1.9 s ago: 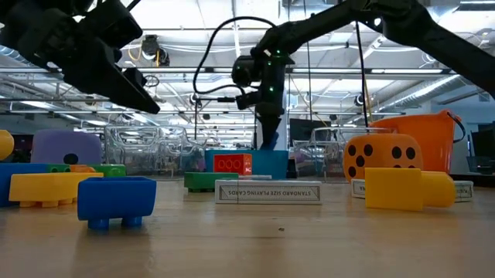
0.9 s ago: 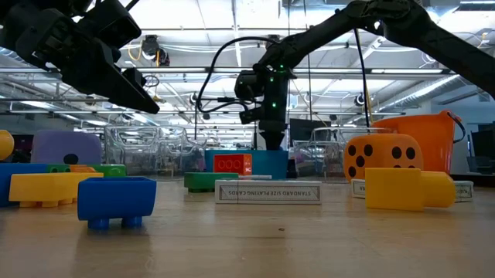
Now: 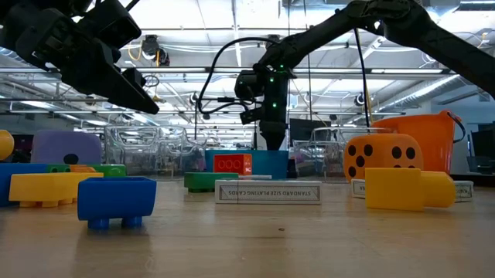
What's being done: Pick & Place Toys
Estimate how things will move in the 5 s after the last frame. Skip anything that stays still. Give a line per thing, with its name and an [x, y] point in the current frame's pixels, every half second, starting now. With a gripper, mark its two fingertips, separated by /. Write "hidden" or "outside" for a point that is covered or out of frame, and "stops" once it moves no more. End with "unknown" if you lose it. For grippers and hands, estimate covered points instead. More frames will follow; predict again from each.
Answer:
orange plastic bucket: [415, 146] [415, 146] [415, 146] [415, 146] [415, 146] [415, 146] [417, 145] [421, 146] stops
robot's left gripper: [158, 110]/[143, 102] [157, 112]/[143, 103] [139, 108]/[120, 96] [100, 102]/[67, 82] [67, 114]/[36, 95] outside outside outside outside outside outside
robot's right gripper: [275, 160]/[276, 157] [261, 120]/[262, 118] [215, 83]/[217, 84] [184, 115]/[185, 114] [148, 81]/[154, 83] [146, 70]/[153, 78] [137, 46]/[147, 65] [131, 5]/[147, 39] outside/[156, 25] outside/[156, 17] outside/[156, 19]

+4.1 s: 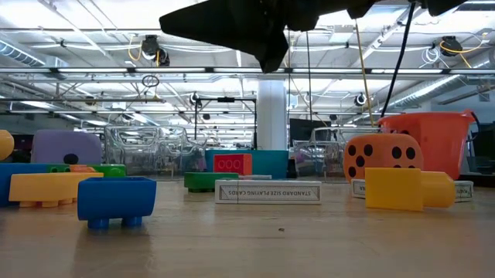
small yellow block: [2, 144] [2, 145] [2, 145] [4, 146] [1, 149] hidden hidden [118, 0] hidden hidden hidden
large blue block: [17, 185] [17, 185] [17, 185] [17, 185] [8, 188] [4, 188] stops
wide yellow block: [56, 189] [56, 189] [56, 189] [56, 189] [66, 189] stops
robot's left gripper: outside outside outside outside outside [7, 56]/[5, 56] outside outside outside outside outside
robot's right gripper: outside/[155, 21] outside/[156, 17] outside/[156, 20] outside/[157, 21] [159, 12]/[175, 47] outside/[167, 17] outside outside outside outside outside

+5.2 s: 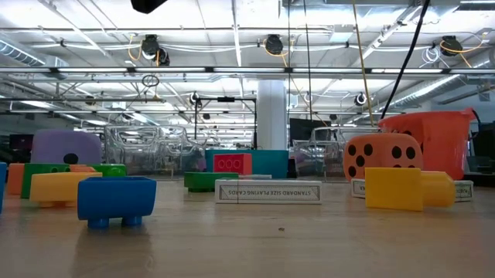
small yellow block: hidden hidden hidden hidden [231, 9] [244, 15] [261, 85] [261, 110] [265, 120] [252, 114] [253, 114]
robot's left gripper: outside outside outside outside outside [158, 77]/[152, 62] [219, 135]/[224, 139] [212, 107]/[215, 106] [183, 75]/[182, 67] [184, 71]/[183, 62] [184, 69]/[182, 59]
robot's right gripper: outside outside outside outside [229, 9]/[242, 3] [245, 8]/[254, 5] [261, 86]/[264, 86] [264, 113]/[265, 112] [269, 120]/[269, 120] [255, 113]/[256, 113] [254, 129]/[254, 129]

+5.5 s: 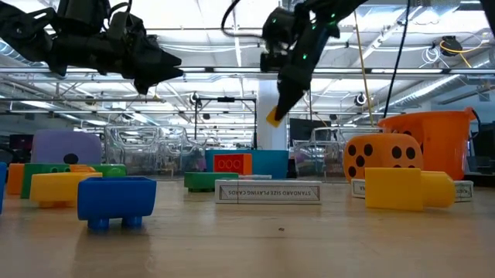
small yellow block: [275, 117] [253, 98] [243, 124] [249, 144] [249, 148] hidden hidden hidden hidden hidden hidden
robot's right gripper: [277, 116]/[278, 116] [250, 94]/[252, 95] [251, 132]/[252, 132] [255, 151]/[256, 150] [255, 156]/[256, 156] [253, 162]/[254, 161] [254, 162]/[255, 160] [249, 138]/[251, 137] [212, 98]/[215, 102] [199, 99]/[206, 103] [225, 12]/[230, 27]

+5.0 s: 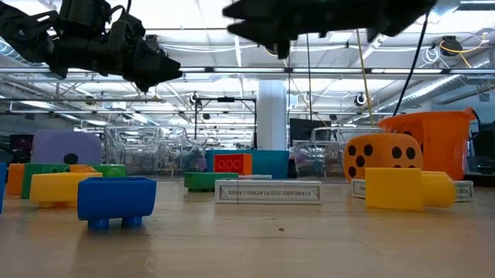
robot's left gripper: [183, 71]/[180, 64] [183, 71]/[180, 63] [183, 71]/[180, 63] [183, 71]/[180, 63] [183, 71]/[180, 63] [183, 71]/[180, 63] [183, 71]/[180, 63] [183, 71]/[180, 63] [183, 71]/[180, 63] [183, 69]/[181, 58] [171, 44]/[157, 26]
robot's right gripper: [225, 12]/[230, 27] outside/[240, 15] [239, 3]/[240, 22] [240, 29]/[246, 43] [241, 34]/[246, 45] [241, 33]/[246, 43] [241, 33]/[246, 43] [241, 33]/[246, 43] [242, 35]/[247, 47] [253, 68]/[258, 75] [254, 66]/[260, 73]

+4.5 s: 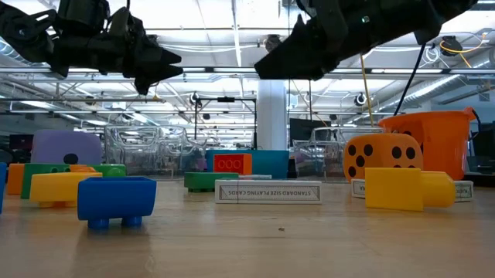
robot's left gripper: [183, 69]/[181, 58] [171, 44]/[157, 26] [142, 116]/[134, 108] [81, 102]/[80, 96] [64, 100]/[62, 95] [69, 102]/[69, 98] [73, 110]/[77, 104] [69, 130]/[63, 130] [65, 135]/[61, 133] [67, 135]/[61, 133] [60, 136]/[58, 126]
robot's right gripper: [253, 68]/[258, 75] [254, 66]/[260, 73] [256, 71]/[262, 78] [261, 79]/[267, 87] [262, 81]/[267, 88] [263, 82]/[267, 88] [263, 83]/[267, 88] [263, 83]/[268, 89] [267, 90]/[271, 95] stops

